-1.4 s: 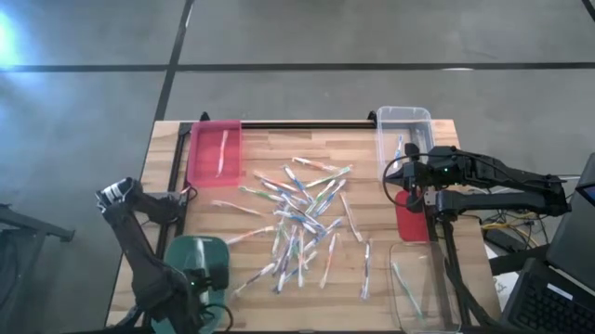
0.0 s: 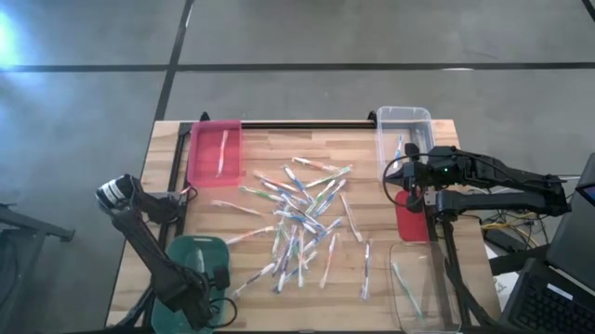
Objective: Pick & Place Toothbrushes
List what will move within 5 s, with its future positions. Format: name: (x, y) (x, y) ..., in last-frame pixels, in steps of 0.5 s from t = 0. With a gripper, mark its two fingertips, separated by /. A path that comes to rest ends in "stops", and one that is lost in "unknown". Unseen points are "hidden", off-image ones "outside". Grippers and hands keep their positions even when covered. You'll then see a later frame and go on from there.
robot's left gripper: (201, 286)/(201, 286) (202, 287)/(201, 287) (205, 287)/(204, 287) (207, 285)/(204, 287) (213, 285)/(209, 287) (231, 306)/(228, 307) (267, 260)/(266, 264) (261, 174)/(261, 178) (241, 159)/(242, 163) (236, 166)/(237, 169) (238, 172)/(239, 176)
robot's right gripper: (383, 181)/(383, 181) (383, 181)/(383, 181) (383, 181)/(383, 181) (383, 181)/(383, 181) (383, 181)/(383, 181) (383, 181)/(383, 181) (383, 181)/(383, 181) (383, 177)/(383, 177) (369, 167)/(369, 167) (355, 159)/(355, 159) (351, 154)/(351, 154)

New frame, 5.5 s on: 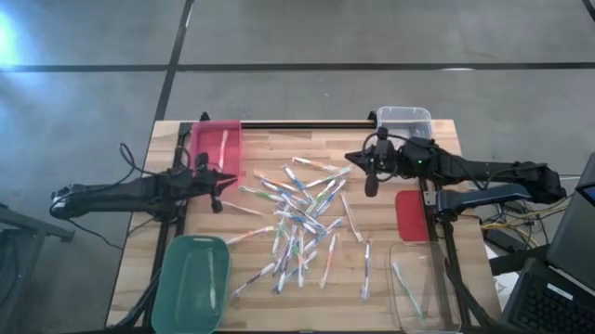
robot's left gripper: (238, 179)/(239, 182) (237, 182)/(238, 185) (235, 176)/(236, 179) (227, 166)/(229, 169) stops
robot's right gripper: (344, 156)/(344, 156) (337, 162)/(337, 162) (322, 163)/(322, 163) (321, 190)/(321, 190) (311, 205)/(311, 205) (300, 215)/(300, 215) (294, 221)/(294, 221) (298, 226)/(299, 221) (300, 226)/(301, 220) (299, 218)/(299, 211) (302, 219)/(303, 214)

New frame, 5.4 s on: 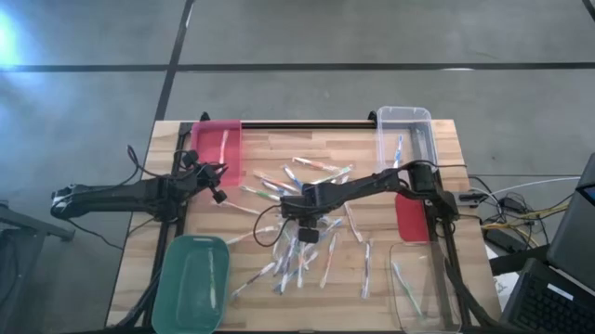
blue and white wrapped toothbrush: (304, 218) (303, 217) (314, 206) (325, 197) (328, 192) (331, 193) (330, 192) (328, 191) (330, 191) (332, 192) (328, 200)
robot's left gripper: (227, 166)/(229, 169) (227, 166)/(229, 169) (227, 166)/(228, 169) (227, 166)/(228, 169) (227, 166)/(229, 169) (227, 166)/(228, 169) (227, 166)/(228, 169) (227, 166)/(228, 169) (227, 166)/(228, 169) (232, 168)/(234, 170) (251, 186)/(251, 188)
robot's right gripper: (303, 220)/(304, 214) (302, 216)/(302, 214) (330, 192)/(330, 191) (357, 170)/(356, 169) (350, 200)/(350, 200) (350, 211)/(350, 210) (352, 216)/(353, 215) (343, 205)/(343, 205) (333, 199)/(332, 199) (329, 196)/(328, 196) (326, 202)/(325, 202)

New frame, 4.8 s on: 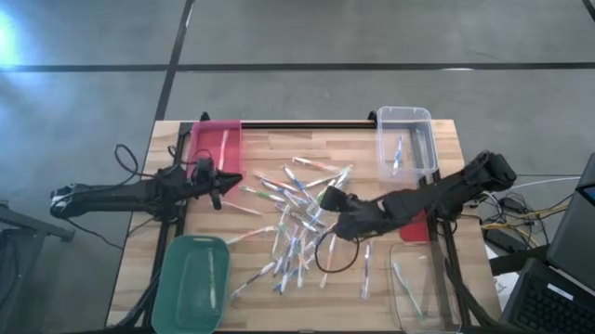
blue and white wrapped toothbrush: (333, 192) (324, 207) (322, 210) (324, 208) (325, 207) (324, 204) (322, 199) (322, 199) (323, 196) (323, 187) (319, 194)
robot's left gripper: (246, 180)/(246, 183) (259, 199)/(259, 200) (281, 208)/(280, 210) (306, 212)/(305, 218) (315, 220)/(314, 225) (316, 222)/(314, 227) (316, 222)/(314, 226) (316, 222)/(315, 223) (317, 218)/(317, 219) (322, 193)/(322, 194) (325, 197)/(325, 199)
robot's right gripper: (328, 195)/(327, 195) (321, 214)/(321, 214) (322, 215)/(321, 215) (324, 211)/(324, 211) (325, 209)/(325, 209) (323, 201)/(322, 201) (319, 201)/(319, 201) (318, 200)/(318, 200) (325, 195)/(322, 192) (340, 197)/(344, 191) (347, 211)/(350, 203)

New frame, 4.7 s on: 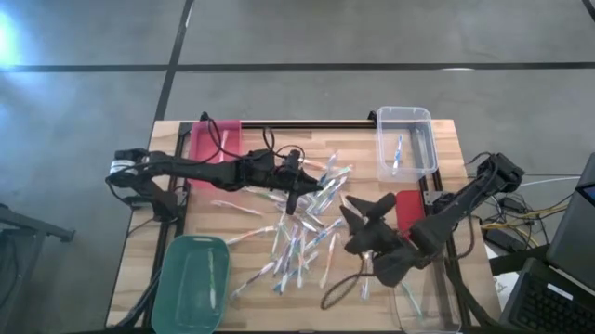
blue and white wrapped toothbrush: (322, 182) (318, 201) (316, 205) (314, 209) (311, 213) (311, 213) (311, 213) (311, 213) (345, 176) (378, 139) (399, 121)
robot's left gripper: (323, 187)/(323, 189) (325, 205)/(325, 207) (320, 214)/(320, 216) (320, 218)/(319, 220) (319, 219)/(319, 222) (319, 219)/(319, 222) (319, 219)/(319, 222) (318, 206)/(317, 220) (299, 184)/(302, 199) stops
robot's right gripper: (341, 204)/(346, 196) (346, 214)/(349, 206) (335, 223)/(338, 213) (315, 228)/(319, 213) (308, 222)/(311, 212) (310, 218)/(310, 217) (309, 218)/(310, 217) (310, 219)/(310, 218) (334, 203)/(334, 202) (384, 135)/(385, 134) (397, 119)/(398, 119)

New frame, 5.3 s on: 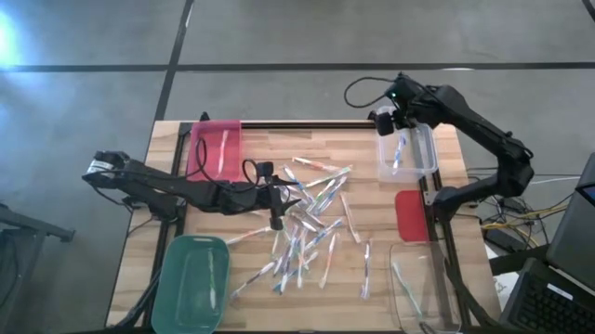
blue and white wrapped toothbrush: (402, 126) (402, 136) (402, 143) (397, 148) (394, 149) (391, 153) stops
robot's right gripper: (399, 121)/(400, 120) (399, 138)/(400, 137) (402, 145)/(403, 145) (396, 151)/(396, 151) (395, 148)/(398, 147) (394, 147)/(400, 145) (392, 138)/(400, 136) (396, 124)/(402, 123) (394, 117)/(396, 116) (393, 128)/(394, 127) (375, 145)/(376, 144)

